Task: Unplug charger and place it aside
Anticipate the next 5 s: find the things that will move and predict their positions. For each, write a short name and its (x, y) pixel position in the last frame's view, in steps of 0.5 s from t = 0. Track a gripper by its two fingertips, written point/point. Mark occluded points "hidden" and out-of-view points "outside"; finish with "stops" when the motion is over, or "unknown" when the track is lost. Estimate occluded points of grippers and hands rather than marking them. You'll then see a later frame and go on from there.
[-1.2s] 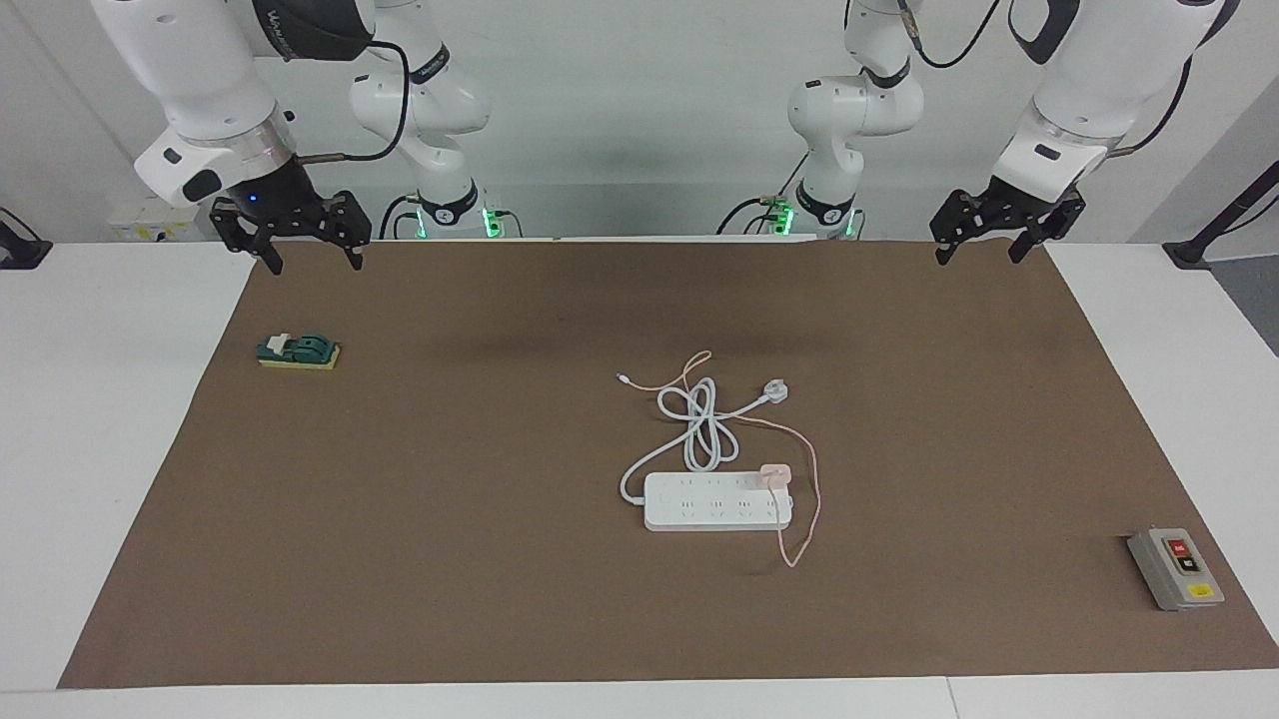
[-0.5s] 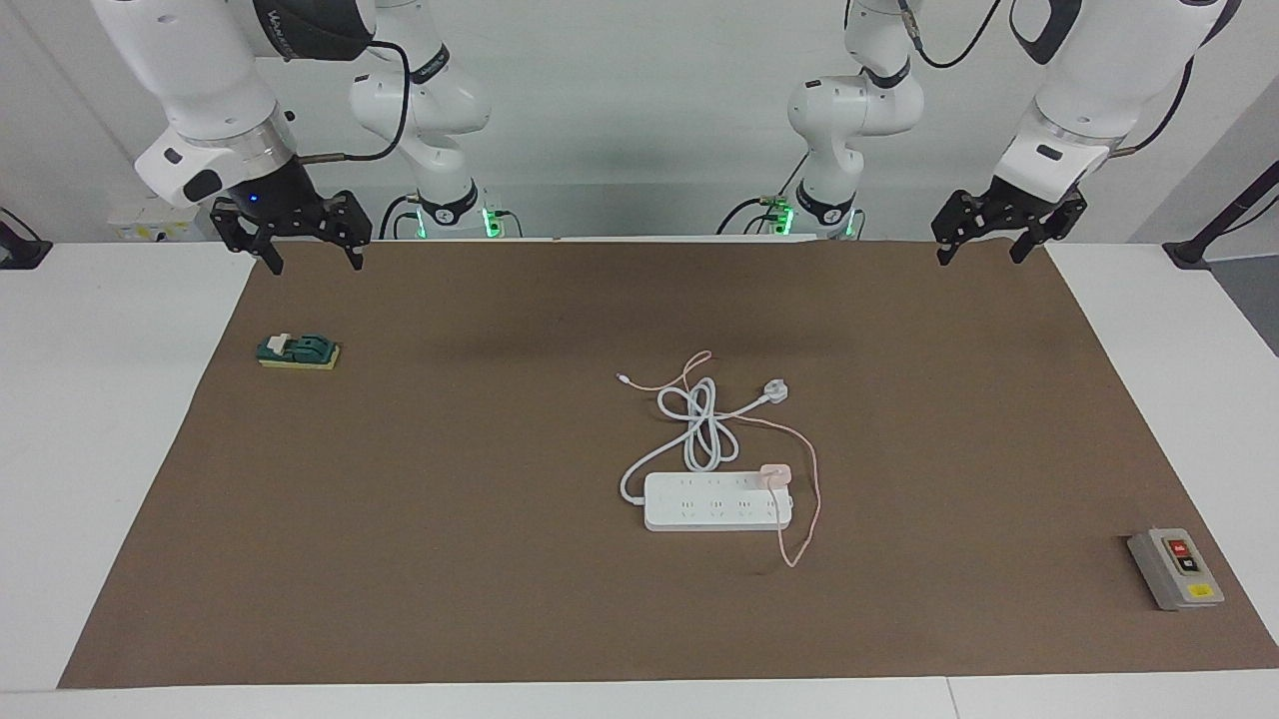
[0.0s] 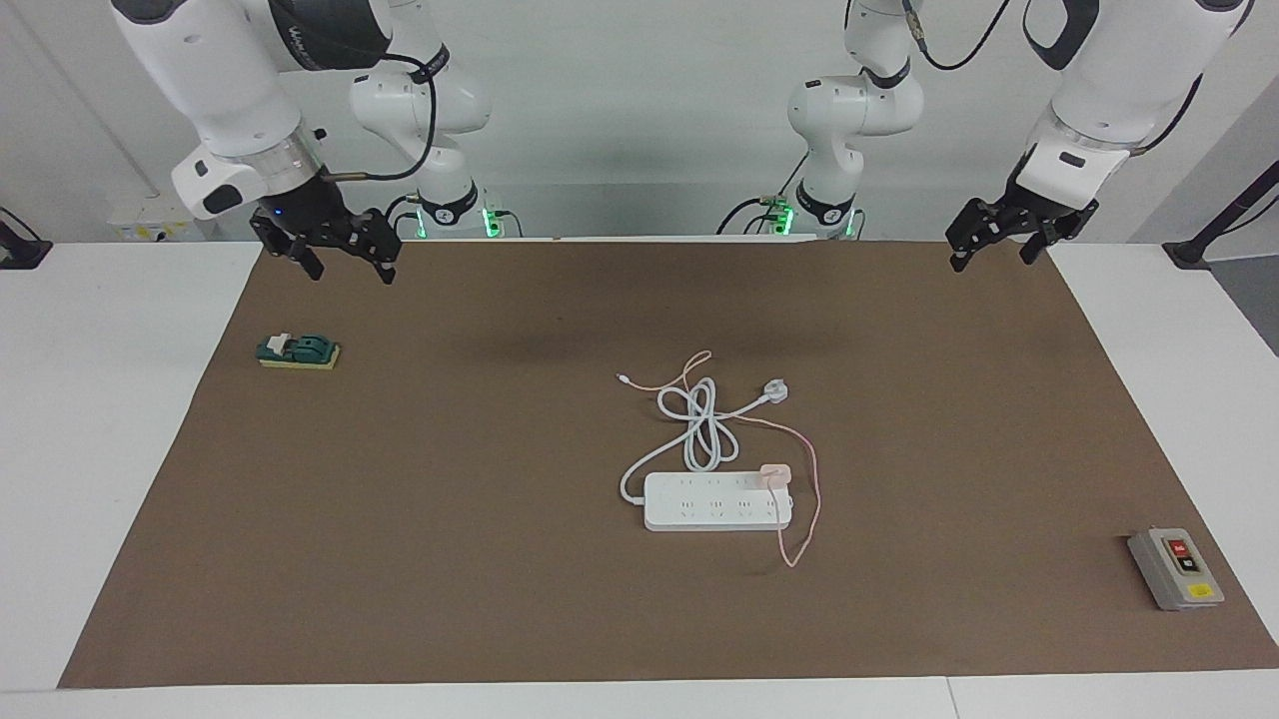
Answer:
pink charger: (775, 473) (775, 473) (775, 473) (775, 473) (775, 473) (775, 473) (775, 473) (775, 473) (775, 470) (822, 453) (993, 407)
robot's left gripper: (959, 265)/(1024, 259) (955, 313)/(993, 282) (884, 407)/(895, 357) (835, 488)/(828, 431) (812, 517)/(798, 461) (789, 514)/(779, 461) (782, 509)/(773, 460) (780, 491)/(777, 473) (780, 490)/(778, 473) (820, 475)/(818, 457) (1005, 426)/(1007, 410)
robot's right gripper: (316, 273)/(383, 276) (480, 329)/(519, 357) (603, 383)/(618, 431) (662, 434)/(672, 488) (677, 465)/(686, 521) (678, 469)/(688, 524) (680, 472)/(690, 526) stops

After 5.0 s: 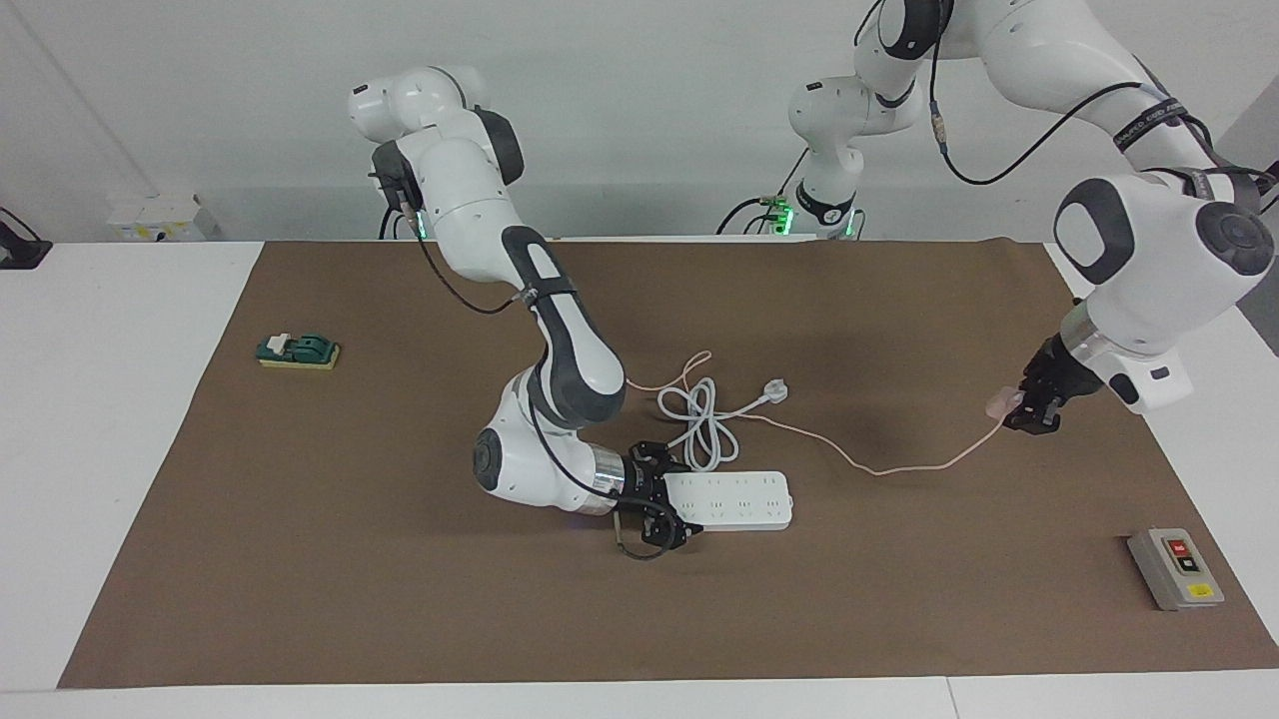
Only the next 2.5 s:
pink charger: (1005, 403) (1017, 394) (986, 416) (973, 427) stops
robot's left gripper: (1013, 423)/(1016, 407) (1020, 414)/(1029, 403) (1020, 416)/(1050, 383) (1022, 366)/(1069, 345) (986, 291)/(1045, 281) (966, 283)/(1029, 280)
robot's right gripper: (688, 474)/(699, 528) (643, 468)/(653, 525) (463, 405)/(504, 440) (284, 376)/(358, 369) (237, 301)/(318, 293) (244, 279)/(319, 273)

